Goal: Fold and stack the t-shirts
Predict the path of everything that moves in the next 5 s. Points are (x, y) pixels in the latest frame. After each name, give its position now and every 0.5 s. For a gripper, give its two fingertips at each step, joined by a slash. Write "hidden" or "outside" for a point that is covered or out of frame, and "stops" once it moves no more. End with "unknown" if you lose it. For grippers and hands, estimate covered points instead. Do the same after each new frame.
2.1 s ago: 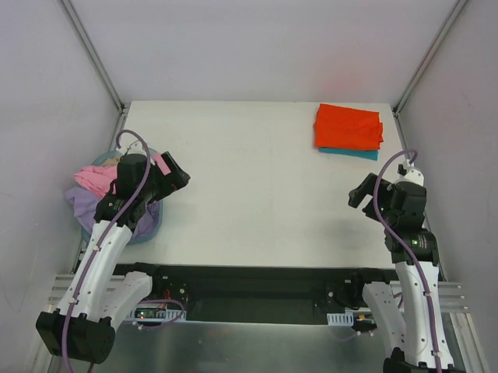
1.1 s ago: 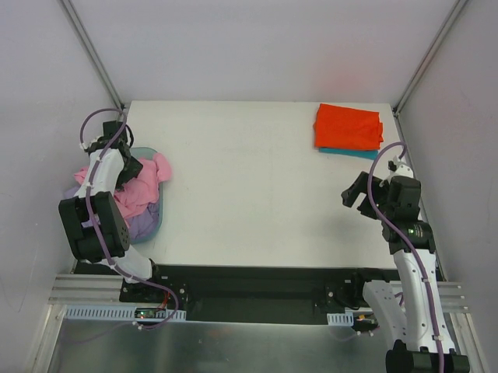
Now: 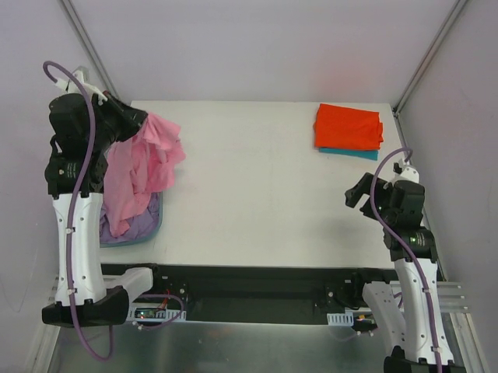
pink t-shirt: (138, 165) (199, 158) (249, 160) (286, 178) (277, 187) (277, 188) (278, 189) (283, 192) (293, 199) stops
robot's left gripper: (145, 111)/(145, 110) (218, 86)/(219, 86) (295, 74)/(295, 74) (259, 129)/(260, 129) (213, 191)/(237, 189) (197, 208)/(223, 202) (190, 210)/(216, 203) (193, 214)/(218, 207) (232, 236)/(252, 235) (266, 250)/(272, 251) (268, 247)/(269, 247)
robot's right gripper: (348, 192)/(373, 202) (353, 191)/(378, 202) (353, 190)/(379, 201) (355, 190)/(381, 201) (336, 195)/(360, 204) (313, 192)/(333, 200) (316, 197)/(317, 197) (354, 179)/(354, 179) (357, 194)/(357, 194) (359, 197)/(359, 198) (359, 199)/(360, 199)

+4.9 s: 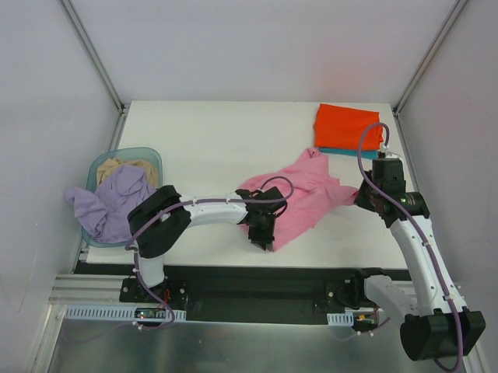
pink t-shirt: (293, 199) (294, 198) (288, 199) (287, 200) (286, 198) (292, 189) (299, 179) (274, 171) (263, 119) (289, 133) (297, 137)
robot's left gripper: (266, 248)/(270, 248) (261, 239)/(262, 239) (222, 222)/(223, 222) (208, 237)/(233, 233) (222, 225)/(233, 223) (231, 225)/(232, 225) (216, 140)/(216, 140) (192, 58)/(193, 58) (187, 25)/(189, 24) (188, 117)/(190, 117) (210, 222)/(230, 216)
robot's right gripper: (359, 199)/(359, 199) (360, 198)/(360, 198) (335, 208)/(336, 208) (326, 215)/(327, 215) (329, 213)/(329, 213) (333, 203)/(334, 203) (390, 152)/(391, 152) (407, 89)/(408, 89) (356, 33)/(357, 33) (373, 113)/(375, 113) (349, 222)/(379, 230)

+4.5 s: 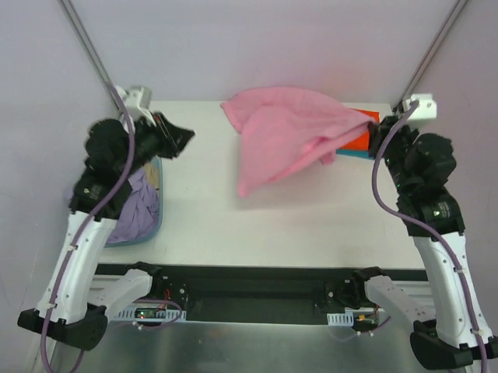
pink t-shirt: (290, 134) (297, 138) (304, 142) (306, 151) (303, 170) (303, 191) (303, 198) (290, 209) (274, 218) stops
robot's left gripper: (193, 131)/(195, 131) (211, 220)/(232, 213) (200, 176)/(223, 166) (174, 178)/(196, 163) (173, 177)/(195, 162) (212, 160)/(235, 150) (224, 176)/(245, 167) (204, 224)/(227, 213) (193, 244)/(218, 233) (214, 158)/(239, 153) (215, 162)/(230, 162)
robot's right gripper: (369, 123)/(371, 123) (350, 221)/(381, 229) (278, 177)/(303, 175) (238, 187)/(259, 182) (268, 279)/(288, 264) (311, 222)/(340, 224) (323, 208)/(350, 215) (312, 186)/(338, 191) (299, 179)/(324, 182) (289, 169)/(313, 169) (301, 189)/(325, 186)

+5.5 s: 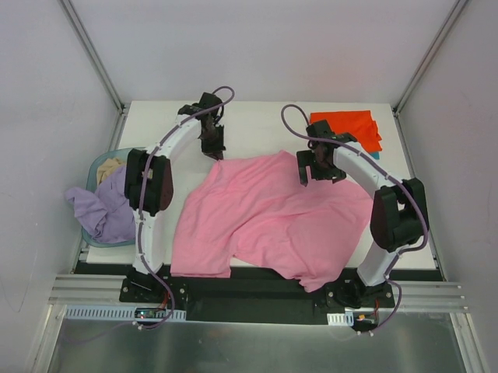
pink t-shirt: (272, 218) (279, 226) (283, 233) (283, 233) (283, 233) (269, 220) (257, 209) (253, 207) stops
robot's left gripper: (222, 160)/(223, 160) (251, 223)/(252, 223) (240, 214)/(266, 220) (263, 198)/(281, 205) (274, 197)/(278, 199) (260, 178)/(261, 178) (252, 151)/(253, 152) (232, 141)/(233, 142) (216, 104)/(223, 106) (205, 105)/(231, 111) (221, 153)/(245, 153)
robot's right gripper: (307, 184)/(333, 181) (311, 185)/(337, 183) (311, 187)/(337, 185) (317, 194)/(344, 194) (319, 201)/(346, 202) (319, 206)/(346, 207) (308, 216)/(332, 219) (325, 218)/(325, 218) (334, 222)/(335, 222) (339, 222)/(363, 226) (317, 205)/(344, 211)

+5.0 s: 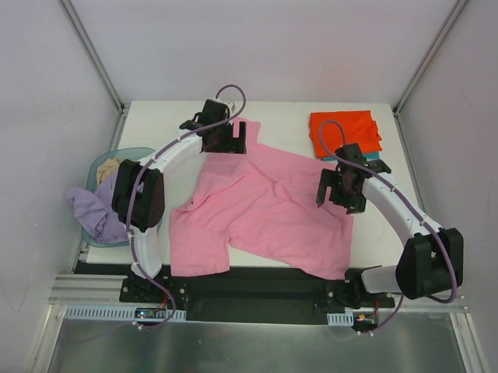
pink t-shirt: (254, 204) (253, 202) (251, 199) (251, 199) (251, 199) (247, 199) (245, 199) (245, 199) (245, 199) (245, 200) (252, 191)
robot's left gripper: (221, 150)/(245, 151) (206, 152)/(230, 151) (196, 130)/(220, 128) (205, 155)/(229, 151) (197, 170)/(221, 166) (177, 181)/(201, 173) (183, 175)/(206, 166) (186, 171)/(209, 161) (186, 171)/(210, 161) (187, 169)/(210, 159) (196, 160)/(217, 150)
robot's right gripper: (319, 205)/(346, 211) (300, 212)/(326, 215) (304, 213)/(330, 216) (310, 174)/(335, 181) (320, 174)/(343, 180) (298, 167)/(321, 170) (301, 168)/(323, 170) (330, 158)/(352, 166) (330, 165)/(334, 166) (309, 163)/(309, 163) (338, 128)/(338, 128)

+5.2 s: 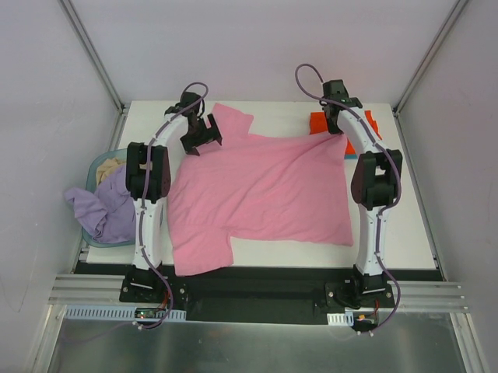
pink t-shirt: (255, 186) (256, 186) (257, 185) (257, 185) (257, 185) (257, 185) (257, 184) (258, 184) (258, 184) (261, 189) (264, 194)
robot's left gripper: (199, 153)/(220, 143) (199, 150)/(220, 140) (197, 174)/(224, 167) (175, 262)/(198, 251) (179, 269)/(193, 261) (184, 259)/(192, 253) (190, 251)/(191, 250) (193, 241)/(194, 240) (192, 244)/(192, 244) (189, 249)/(189, 249) (190, 252)/(191, 251)
robot's right gripper: (343, 132)/(344, 132) (332, 126)/(357, 121) (347, 134)/(375, 142) (336, 165)/(362, 174) (334, 167)/(360, 175) (331, 171)/(357, 178) (332, 181)/(358, 190) (335, 232)/(357, 245) (338, 235)/(346, 241) (350, 245)/(350, 245) (359, 248)/(359, 248)

